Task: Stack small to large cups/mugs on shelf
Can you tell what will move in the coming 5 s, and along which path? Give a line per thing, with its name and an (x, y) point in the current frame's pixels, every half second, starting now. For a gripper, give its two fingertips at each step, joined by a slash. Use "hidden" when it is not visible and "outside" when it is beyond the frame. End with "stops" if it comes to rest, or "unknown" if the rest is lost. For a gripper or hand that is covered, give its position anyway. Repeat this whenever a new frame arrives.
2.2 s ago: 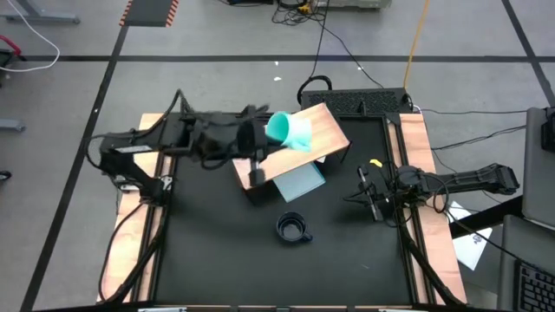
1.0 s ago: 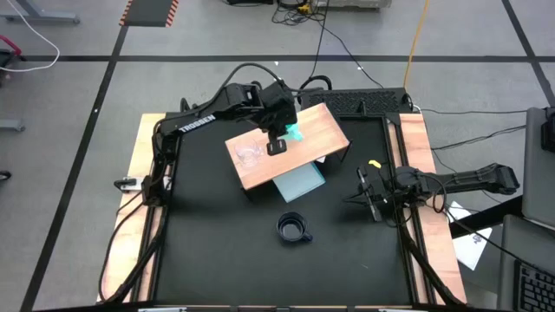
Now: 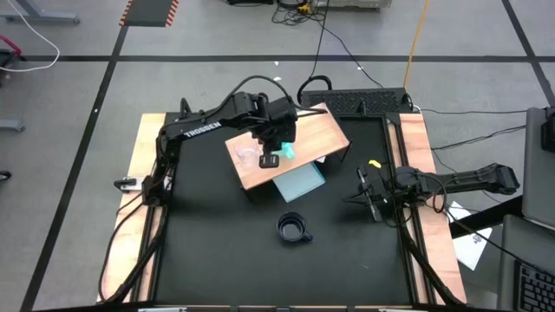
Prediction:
left gripper: (269, 146)/(273, 144) (270, 148)/(274, 146) (270, 149)/(275, 147) (269, 149)/(276, 146) (267, 147)/(278, 144) (260, 148)/(272, 145) (241, 164)/(252, 161) (231, 183)/(238, 174) (225, 172)/(229, 167) (224, 175)/(226, 171) (229, 195)/(230, 192)

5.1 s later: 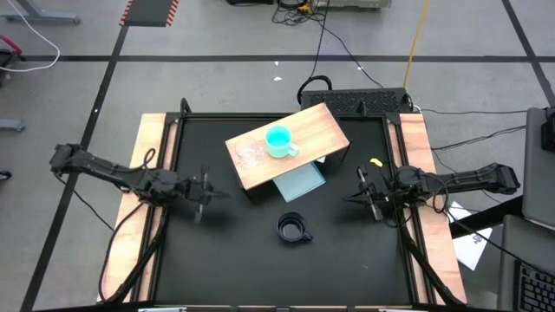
right gripper: (342, 198)/(343, 200) (343, 197)/(344, 200) (337, 202)/(338, 204) (319, 204)/(322, 211) (306, 211)/(312, 221) (298, 214)/(308, 225) (296, 215)/(307, 224) (293, 217)/(305, 225) (292, 219)/(304, 228) (292, 220)/(304, 229) (294, 224)/(307, 231)

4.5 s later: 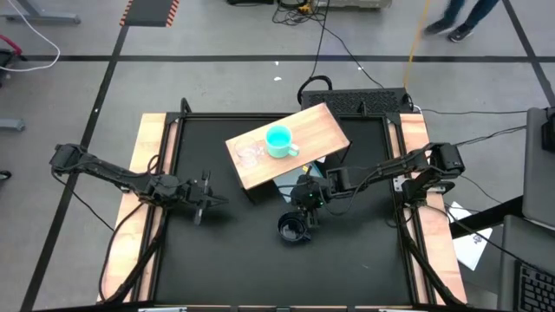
right gripper: (292, 220)/(304, 229) (294, 224)/(307, 231) (299, 227)/(308, 232) (303, 228)/(307, 232) (301, 223)/(306, 227) (300, 219)/(305, 222) (301, 223)/(307, 227) stops

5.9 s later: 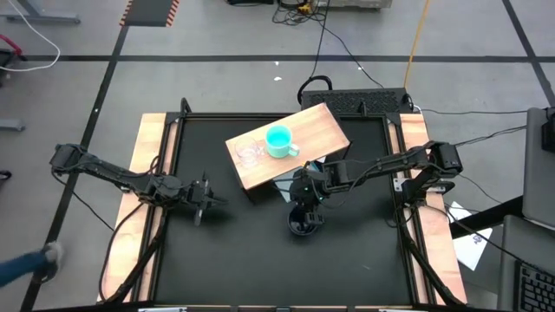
dark navy mug: (303, 221) (304, 218) (307, 201) (313, 173) (318, 146) (319, 126) (317, 125) (315, 127) stops
right gripper: (306, 220)/(311, 223) (307, 217)/(312, 220) (309, 200)/(313, 203) (312, 173)/(317, 178) (317, 146)/(321, 151) (319, 127)/(323, 131) (317, 126)/(322, 130) (316, 127)/(320, 131) stops

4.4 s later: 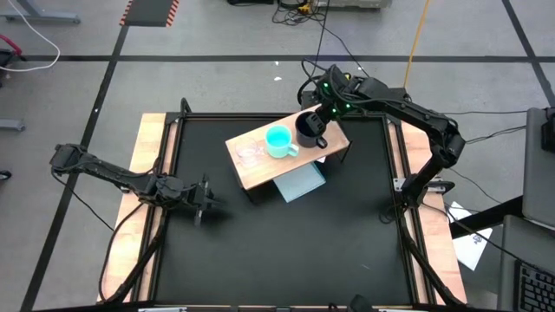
left gripper: (225, 205)/(226, 203) (225, 205)/(226, 203) (225, 205)/(226, 203) (225, 205)/(226, 202) (225, 204)/(226, 202) (225, 203)/(226, 201) (225, 203)/(226, 200) (224, 204)/(225, 201) (226, 198)/(226, 196) (228, 193)/(228, 191) (230, 188)/(230, 185)
right gripper: (311, 130)/(316, 134) (316, 130)/(320, 134) (314, 128)/(323, 135) (314, 124)/(324, 132) (321, 127)/(329, 134) (332, 135)/(336, 141) (343, 144)/(343, 147) (346, 169)/(346, 172) (345, 171)/(345, 174) (345, 174)/(345, 177) (343, 177)/(343, 180)

